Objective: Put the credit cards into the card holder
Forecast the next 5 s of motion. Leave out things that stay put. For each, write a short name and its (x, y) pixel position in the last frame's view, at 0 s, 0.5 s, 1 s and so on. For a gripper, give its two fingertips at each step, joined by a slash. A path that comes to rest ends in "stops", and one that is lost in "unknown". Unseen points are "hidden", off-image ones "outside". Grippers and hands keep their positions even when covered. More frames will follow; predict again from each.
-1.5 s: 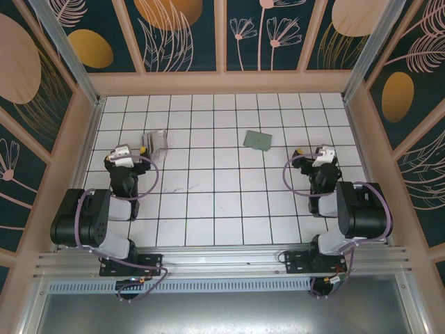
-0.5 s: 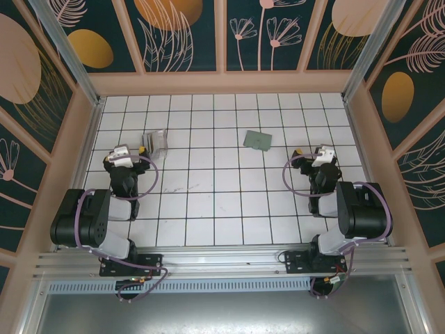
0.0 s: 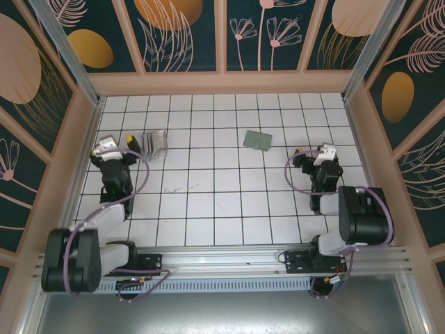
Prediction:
clear plastic card tray: (154, 145) (154, 145) (154, 145) (155, 145) (156, 145) (167, 145) (185, 144) (204, 142) (209, 142) stops
orange credit card with black stripe: (151, 143) (151, 143) (151, 143) hidden hidden hidden hidden (207, 139) stops
robot's left gripper: (101, 146)/(127, 137) (114, 122)/(134, 108) (164, 122)/(178, 116) (165, 132)/(177, 128) (165, 139)/(170, 137) (174, 139)/(175, 139) (218, 138)/(223, 138) (210, 120)/(221, 119) (174, 131)/(191, 129) (179, 133)/(197, 132) (181, 154)/(200, 155)
robot's right gripper: (302, 148)/(325, 152) (317, 118)/(333, 132) (287, 135)/(303, 145) (282, 142)/(298, 151) (279, 144)/(294, 153) (276, 147)/(289, 155) (262, 144)/(274, 149) (255, 143)/(266, 147) (259, 140)/(268, 141) (254, 141)/(262, 141) (255, 144)/(259, 144)

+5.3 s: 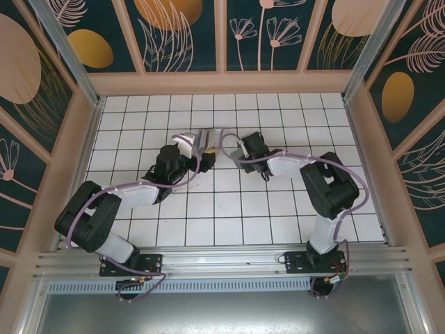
green card holder wallet: (245, 158) (236, 169) (227, 180) (226, 183) (227, 185) (226, 182) (224, 179) (224, 179) (224, 181) (226, 186) (228, 184)
robot's left gripper: (194, 144)/(213, 151) (193, 170)/(209, 171) (206, 184)/(216, 184) (211, 180)/(220, 179) (218, 184)/(223, 183) (221, 183)/(222, 183) (221, 178)/(222, 178) (218, 178)/(219, 177) (217, 181)/(220, 179) (213, 185)/(223, 182) (212, 185)/(224, 182)
robot's right gripper: (247, 160)/(250, 158) (229, 192)/(233, 183) (237, 168)/(246, 161) (236, 180)/(245, 181) (230, 182)/(237, 186) (230, 181)/(237, 184) (226, 180)/(233, 181) (226, 177)/(227, 177) (241, 184)/(241, 184) (236, 179)/(236, 179) (226, 173)/(226, 173)

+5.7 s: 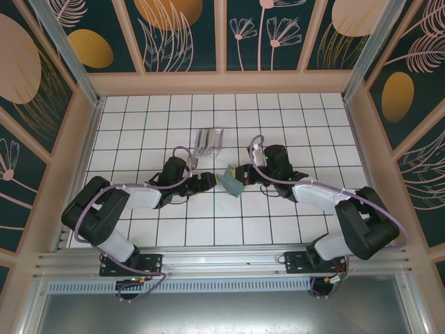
green card holder wallet: (231, 182) (232, 183) (232, 184) (233, 185) (233, 186) (233, 187) (232, 187) (232, 188) (231, 189) (229, 191) (227, 193)
robot's left gripper: (205, 185)/(217, 181) (215, 183)/(219, 181) (220, 177)/(221, 176) (219, 177)/(219, 177) (217, 177)/(217, 177) (217, 180)/(217, 180) (218, 179)/(218, 179) (218, 180)/(218, 180) (213, 184)/(218, 181) stops
robot's right gripper: (233, 172)/(233, 172) (238, 173)/(238, 173) (242, 181)/(243, 181) (243, 183)/(244, 183) (242, 168)/(253, 168) (220, 181)/(236, 184) (220, 183)/(233, 185) (221, 183)/(231, 185) (223, 185)/(231, 186) stops

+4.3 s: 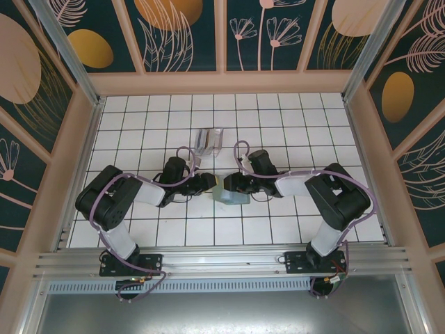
robot's left gripper: (213, 185)/(218, 182) (213, 185)/(219, 182) (213, 184)/(214, 184) (213, 184)/(215, 184) (208, 184)/(214, 182) (200, 181)/(206, 177) (180, 165)/(189, 162) (172, 160)/(184, 156) (159, 164)/(178, 158) (159, 140)/(179, 133) (153, 163)/(173, 155)
robot's right gripper: (223, 185)/(230, 186) (223, 186)/(228, 187) (227, 184)/(235, 184) (226, 178)/(235, 177) (226, 190)/(229, 189) (219, 189)/(227, 188) (226, 165)/(236, 164) (228, 166)/(236, 165) (218, 178)/(237, 174) (224, 141)/(246, 143) (209, 134)/(222, 136)

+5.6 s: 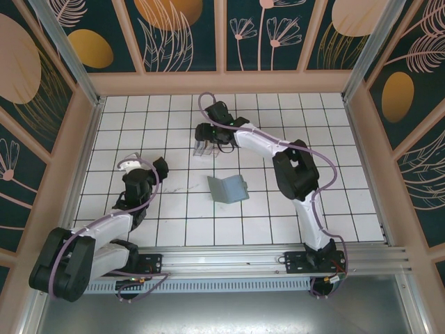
orange credit card with black stripe: (207, 139) (207, 139) (206, 139) (206, 139) (206, 139) (206, 139) (205, 139) (207, 139) (209, 138) (216, 138) (231, 152)
robot's left gripper: (137, 168)/(159, 159) (136, 170)/(157, 160) (137, 170)/(158, 160) (137, 171)/(158, 161) (138, 171)/(159, 162) (141, 171)/(162, 162) (144, 171)/(164, 162) (145, 170)/(166, 162) (146, 170)/(167, 162) (151, 165)/(171, 159) (176, 161)/(194, 159)
robot's right gripper: (200, 135)/(215, 137) (197, 135)/(215, 139) (195, 133)/(211, 140) (201, 135)/(212, 141) (203, 137)/(211, 141) (204, 137)/(211, 141) (206, 139)/(210, 141) (207, 139)/(209, 141) (210, 140)/(210, 140) (220, 140)/(220, 140) (240, 154)/(240, 154)

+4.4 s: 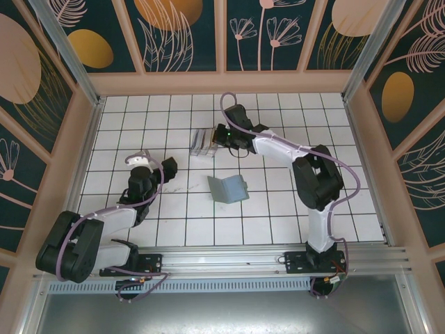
orange credit card with black stripe: (213, 136) (228, 150) (234, 170) (233, 187) (230, 191) (228, 191) (227, 190) (224, 192) (222, 191) stops
robot's left gripper: (150, 165)/(170, 158) (167, 160)/(186, 156) (190, 163)/(201, 163) (201, 181)/(206, 180) (203, 189)/(208, 188) (200, 188)/(208, 185) (204, 192)/(207, 191) stops
robot's right gripper: (216, 138)/(216, 138) (237, 147)/(238, 147) (243, 178)/(243, 178) (240, 186)/(240, 186) (238, 190)/(238, 190) (237, 191)/(237, 191) (235, 190)/(236, 190) (232, 192)/(232, 193) (230, 191)/(230, 191) (233, 187)/(233, 187) (229, 190)/(229, 190)

